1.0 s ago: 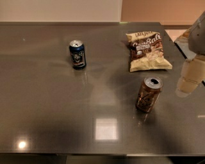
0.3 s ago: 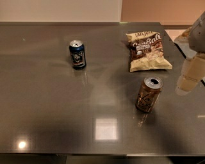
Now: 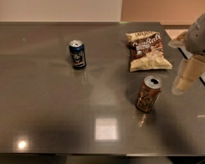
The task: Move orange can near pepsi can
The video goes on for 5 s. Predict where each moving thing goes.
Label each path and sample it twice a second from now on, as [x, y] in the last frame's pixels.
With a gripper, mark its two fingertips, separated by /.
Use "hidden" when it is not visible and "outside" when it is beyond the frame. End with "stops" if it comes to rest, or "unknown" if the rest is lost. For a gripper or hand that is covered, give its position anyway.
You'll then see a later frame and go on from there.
orange can: [149, 94] [149, 94] [149, 94] [149, 94] [149, 94] [148, 93] [144, 87] [134, 78] [122, 69] [112, 65] [106, 63]
robot gripper: [176, 93]/[169, 44] [171, 99]/[163, 52] [165, 105]/[156, 58] [160, 109]/[150, 63] [153, 105]/[147, 71] [146, 98]/[143, 76] [142, 91]/[139, 70] [131, 80]/[129, 61] [119, 69]/[120, 53] [109, 65]/[110, 50] [102, 63]/[104, 48]

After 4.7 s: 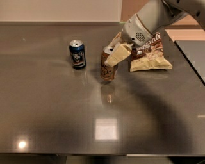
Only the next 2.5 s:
orange can: [109, 63] [105, 62] [100, 61] [96, 60] [94, 60] [92, 60]
robot gripper: [106, 64]/[107, 49] [101, 63]/[103, 48] [96, 61]/[98, 47] [92, 60]/[95, 47] [89, 60]/[92, 46] [88, 60]/[90, 46]

